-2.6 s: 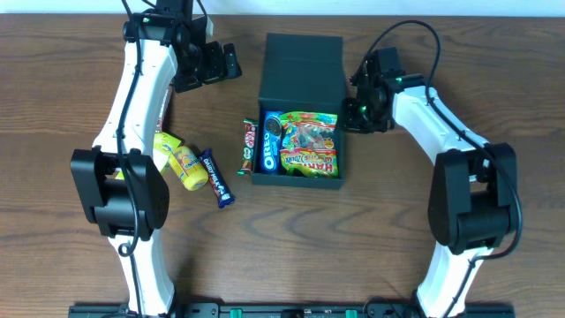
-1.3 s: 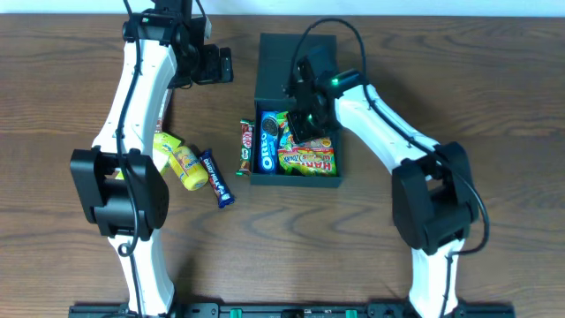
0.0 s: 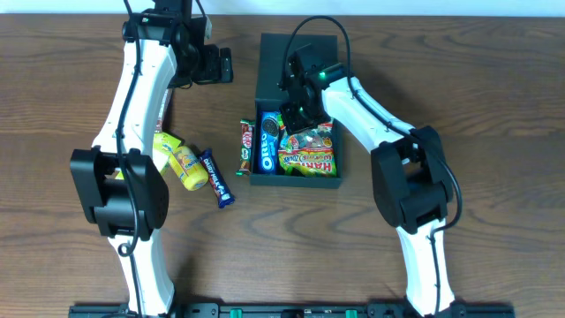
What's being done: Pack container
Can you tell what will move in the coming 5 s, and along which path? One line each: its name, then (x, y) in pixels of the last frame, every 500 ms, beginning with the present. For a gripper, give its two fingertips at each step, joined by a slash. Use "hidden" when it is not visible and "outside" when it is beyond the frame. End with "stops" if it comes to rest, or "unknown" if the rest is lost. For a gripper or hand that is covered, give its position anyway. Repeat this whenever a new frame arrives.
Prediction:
brown snack carton: (150, 104) (150, 104) (150, 104) (150, 104) (150, 104) (149, 105) (147, 105) (144, 98) (140, 90) (167, 89) (240, 96)
robot's left gripper: (192, 79)/(231, 75) (190, 81)/(229, 79) (172, 81)/(213, 80) (141, 75)/(183, 82) (126, 85)/(164, 93) (131, 99)/(167, 105) (135, 110)/(170, 113) (139, 111)/(167, 114) (140, 112)/(164, 114) (129, 78)/(155, 80) (222, 71)/(248, 80)
robot's right gripper: (291, 129)/(291, 129) (304, 79)/(307, 79) (316, 60)/(359, 52) (316, 62)/(359, 52) (317, 66)/(360, 57) (319, 73)/(361, 63) (319, 73)/(361, 64) (319, 73)/(361, 63) (320, 72)/(362, 63) (359, 67)/(403, 65) (403, 64)/(446, 69)

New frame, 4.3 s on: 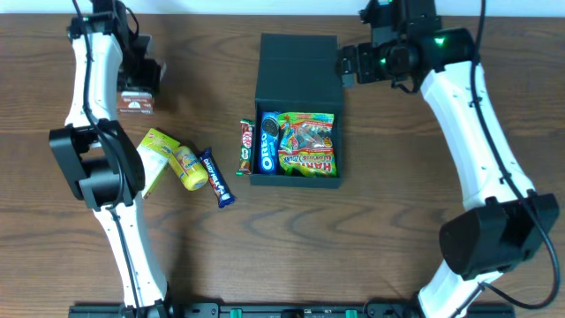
brown snack carton: (138, 86) (211, 93) (284, 101) (311, 127) (311, 147) (311, 147) (315, 147) (320, 148) stops
robot's left gripper: (131, 90)/(156, 92) (175, 63)/(201, 69) (273, 100)/(299, 108) (294, 134)/(321, 138) (295, 136)/(335, 138) (283, 120)/(283, 120) (293, 139)/(293, 139) (296, 146)/(297, 146) (304, 153)/(305, 153) (301, 128)/(301, 128) (236, 81)/(237, 81)
robot's right gripper: (338, 68)/(381, 62) (391, 65)/(434, 68) (421, 59)/(465, 67) (429, 57)/(473, 64) (429, 57)/(473, 64) (429, 60)/(473, 66) (429, 59)/(473, 65) (428, 60)/(473, 66) stops

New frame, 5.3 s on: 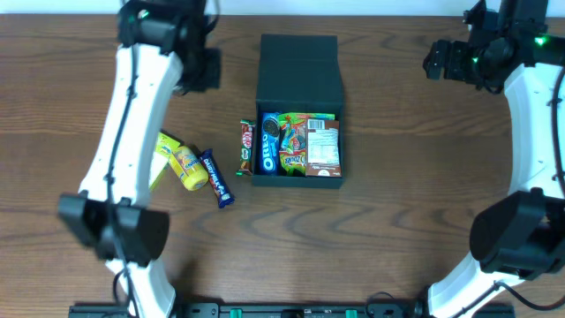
robot's left gripper: (198, 83)/(199, 83) (150, 139)/(153, 139) (117, 145)/(153, 156) (126, 149)/(158, 164) (131, 154)/(162, 169) (135, 152)/(166, 166) (143, 151)/(176, 162) (141, 149)/(176, 159) (140, 153)/(175, 163) (141, 155)/(173, 165) (140, 152)/(169, 158)

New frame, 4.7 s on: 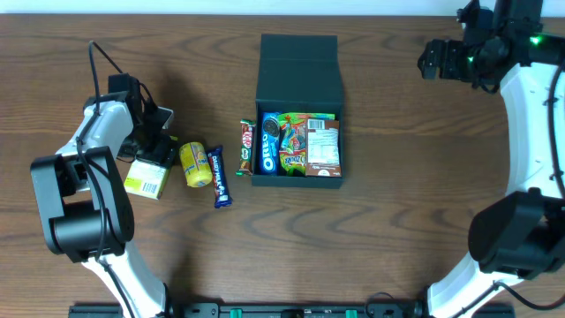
lime green snack carton: (152, 165) (146, 147) (202, 132) (258, 118) (306, 118) (324, 133) stops
robot's left gripper: (142, 154)/(171, 163) (135, 140)/(165, 144) (139, 111)/(169, 115) (226, 94)/(256, 102) (300, 108)/(331, 109) (309, 125)/(348, 124) (306, 99)/(329, 101) (231, 106)/(231, 106) (214, 115)/(215, 115) (178, 137)/(198, 138) (174, 162)/(213, 156)
robot's right gripper: (419, 62)/(462, 67) (419, 62)/(463, 66) (426, 59)/(470, 64) (458, 78)/(501, 89) (466, 75)/(508, 86) (464, 74)/(506, 85) (461, 78)/(502, 89) (454, 77)/(494, 89) (426, 77)/(463, 86) (411, 72)/(449, 79) (411, 75)/(448, 82)

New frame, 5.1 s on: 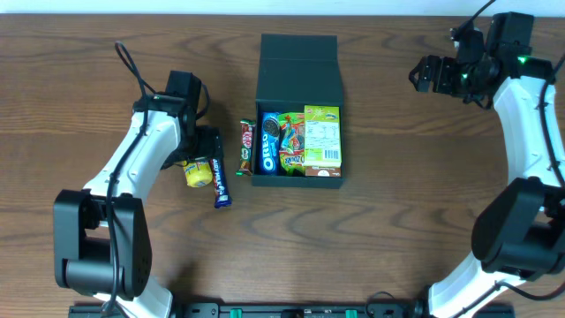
yellow candy bottle: (195, 164) (197, 164) (195, 164) (195, 162) (205, 122) (215, 82) (284, 122) (292, 148) stops
robot's left gripper: (174, 161)/(214, 154) (179, 173)/(211, 165) (185, 170)/(206, 165) (184, 175)/(209, 169) (181, 170)/(203, 165) (210, 102)/(233, 98) (274, 132)/(297, 132) (282, 143)/(315, 143) (284, 110)/(319, 117) (264, 104)/(264, 104) (275, 130)/(276, 131)
robot's right gripper: (411, 75)/(448, 82) (411, 76)/(448, 83) (410, 78)/(448, 85) (411, 76)/(448, 83) (411, 76)/(448, 83) (419, 78)/(457, 85) (423, 77)/(461, 86) (431, 77)/(469, 87) (431, 77)/(469, 86) (431, 78)/(469, 87) (429, 83)/(467, 93)

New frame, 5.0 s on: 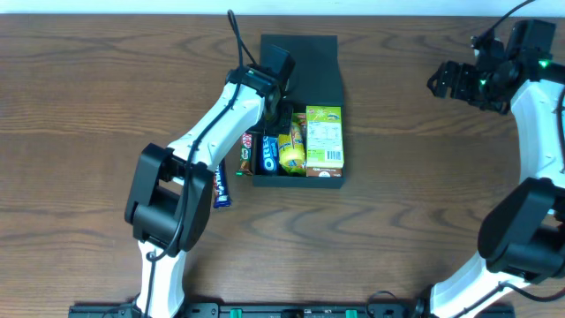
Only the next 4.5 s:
red and green KitKat bar: (246, 148) (246, 148) (246, 148) (246, 148) (246, 148) (246, 148) (240, 148) (236, 148) (245, 135) (260, 115)
robot's left gripper: (275, 130)/(276, 131) (284, 131)/(284, 131) (238, 94)/(238, 94) (225, 131)/(246, 135) (234, 136)/(254, 141) (235, 144)/(254, 148) (229, 145)/(245, 149) (227, 146)/(239, 150) (226, 139)/(235, 142) (247, 105)/(255, 105)

